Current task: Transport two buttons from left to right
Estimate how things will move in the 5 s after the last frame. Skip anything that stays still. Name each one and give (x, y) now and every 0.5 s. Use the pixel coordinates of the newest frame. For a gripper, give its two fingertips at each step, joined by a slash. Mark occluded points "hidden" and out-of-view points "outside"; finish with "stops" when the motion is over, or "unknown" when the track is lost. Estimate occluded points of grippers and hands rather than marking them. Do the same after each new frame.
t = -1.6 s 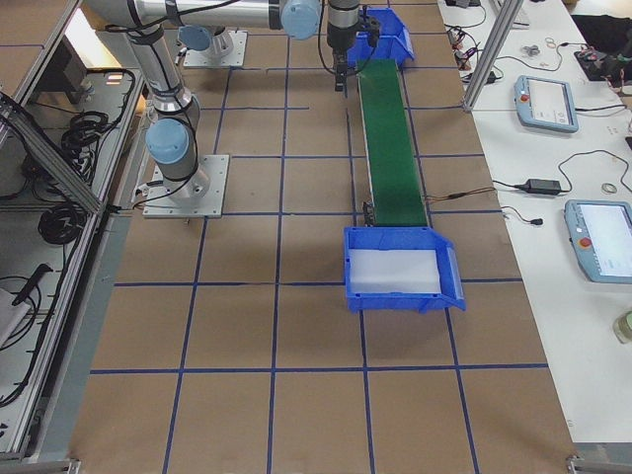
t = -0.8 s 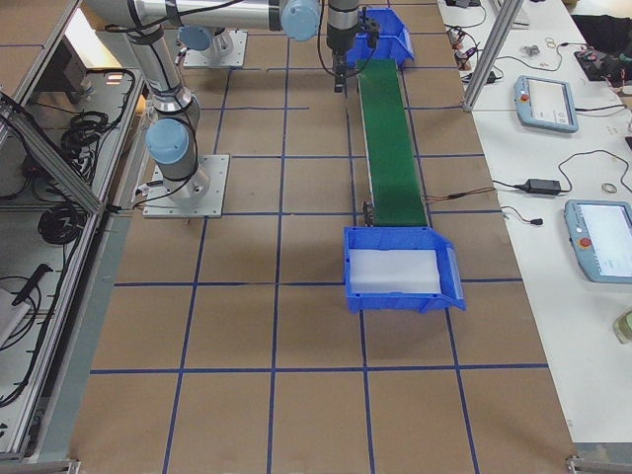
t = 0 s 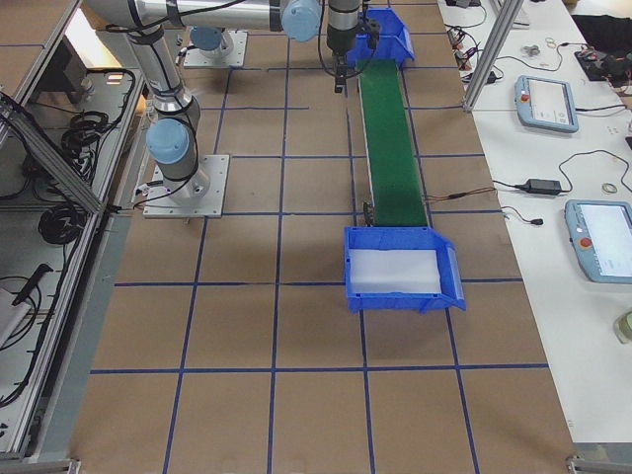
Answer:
robot's left gripper: outside/(364, 7) (354, 12)/(356, 24) (355, 23)/(356, 34) (357, 26)/(357, 35) (358, 27)/(359, 32) (364, 5)/(365, 10) (377, 3)/(379, 9) (380, 30)/(382, 36) (374, 44)/(376, 50) (375, 45)/(377, 51) (375, 35)/(380, 48)

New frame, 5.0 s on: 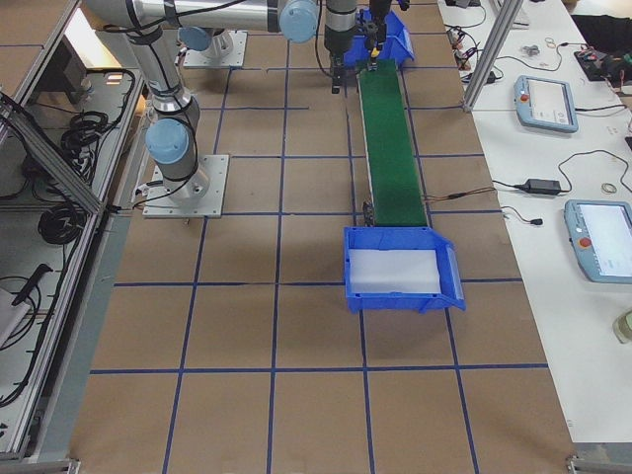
yellow push button: (373, 60) (374, 62) (374, 64) (374, 66) (375, 68) (375, 70) (375, 72) (375, 75) (376, 77) stops
robot's left gripper: (376, 34)/(380, 46) (376, 11)/(379, 24) (372, 9)/(374, 21) (374, 15)/(376, 26) (374, 22)/(376, 32) (375, 25)/(376, 33) (377, 22)/(378, 27) outside/(374, 4) outside/(373, 4) (372, 14)/(374, 19) (370, 27)/(372, 33)

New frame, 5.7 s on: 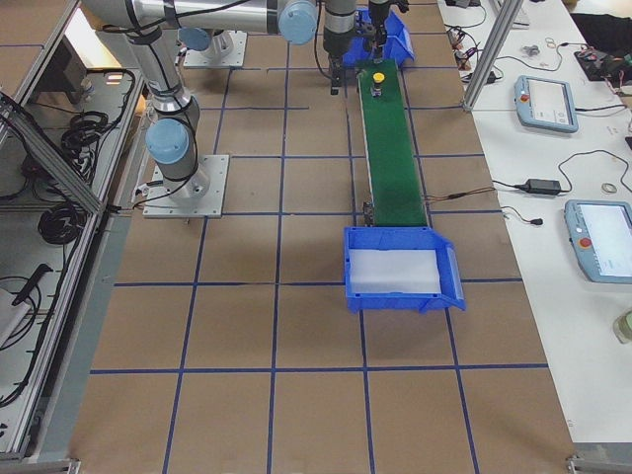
yellow push button: (377, 85) (378, 87) (378, 89) (378, 91) (378, 94) (379, 96) (380, 99) (380, 101) (381, 103) stops
red push button: (377, 54) (377, 56) (376, 57) (377, 59) (377, 60) (378, 62) (378, 64) (378, 66) (379, 68) stops
robot's left gripper: (378, 42)/(380, 48) (376, 43)/(379, 50) (376, 44)/(378, 51) (375, 30)/(380, 43) outside/(356, 11) outside/(321, 0) outside outside outside outside outside

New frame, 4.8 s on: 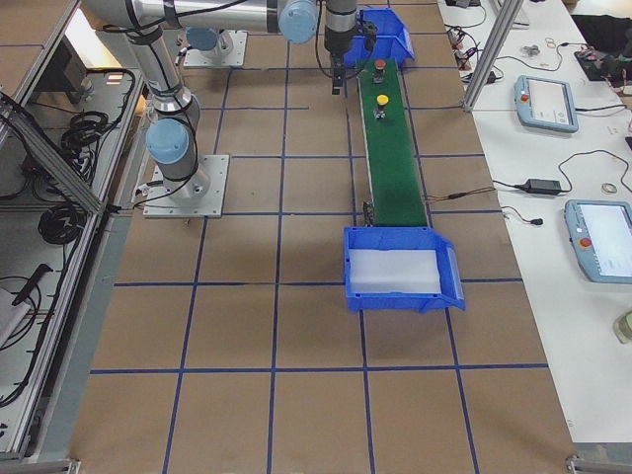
yellow push button: (381, 107) (381, 109) (381, 112) (382, 114) (382, 117) (383, 120) (383, 122) (383, 125) (384, 128) (384, 131) (385, 134)
red push button: (379, 71) (380, 73) (380, 75) (380, 78) (380, 80) (381, 83) (381, 85) (382, 88) (382, 90) (382, 92) hidden
robot's right gripper: (334, 74)/(336, 93) (334, 74)/(335, 93) (334, 74)/(335, 93) (333, 74)/(335, 93) (333, 75)/(334, 94) (333, 75)/(334, 94) (332, 75)/(334, 94) (333, 75)/(334, 94) (333, 75)/(335, 94) (342, 81)/(346, 100) (366, 106)/(369, 128)

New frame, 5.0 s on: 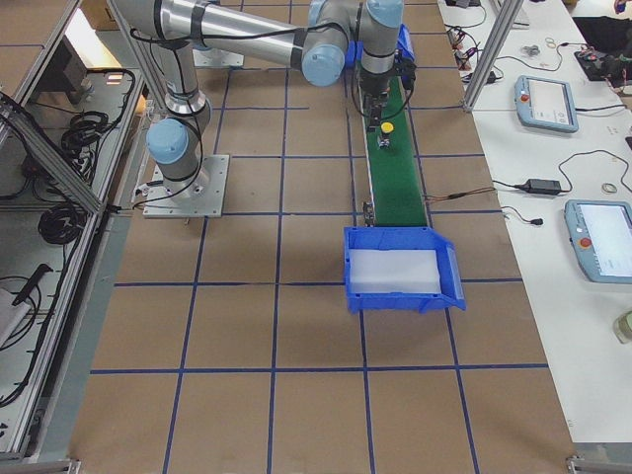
yellow push button: (385, 134) (386, 137) (386, 141) (386, 144) (386, 147) (387, 151) (388, 154) (388, 158) (388, 160) stops
robot's right gripper: (368, 108)/(372, 131) (396, 125)/(401, 147) (399, 128)/(405, 151) (393, 135)/(401, 157) (391, 138)/(399, 160) (391, 139)/(398, 161) (392, 139)/(398, 161) (393, 140)/(398, 162) (393, 144)/(398, 166) (390, 149)/(395, 171) (391, 158)/(393, 167)

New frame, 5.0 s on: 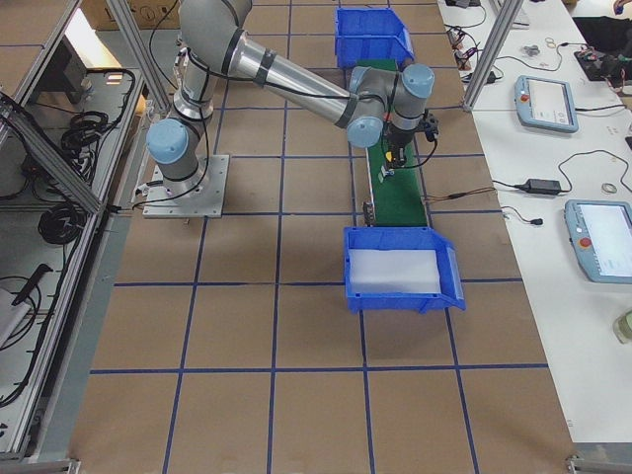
yellow push button: (388, 165) (391, 186) (394, 207) (389, 230) (384, 252) (379, 273) stops
red push button: hidden hidden hidden hidden hidden (390, 139) (390, 142) (391, 146) (391, 149) (391, 153) (391, 155)
robot's right gripper: (391, 158)/(393, 167) (398, 163)/(401, 172) (395, 208)/(398, 218) (389, 243)/(390, 254) (387, 259)/(387, 271) (384, 264)/(384, 276) (384, 256)/(383, 282) (384, 240)/(383, 271) (387, 186)/(390, 214) (395, 150)/(398, 173) (400, 151)/(403, 174)

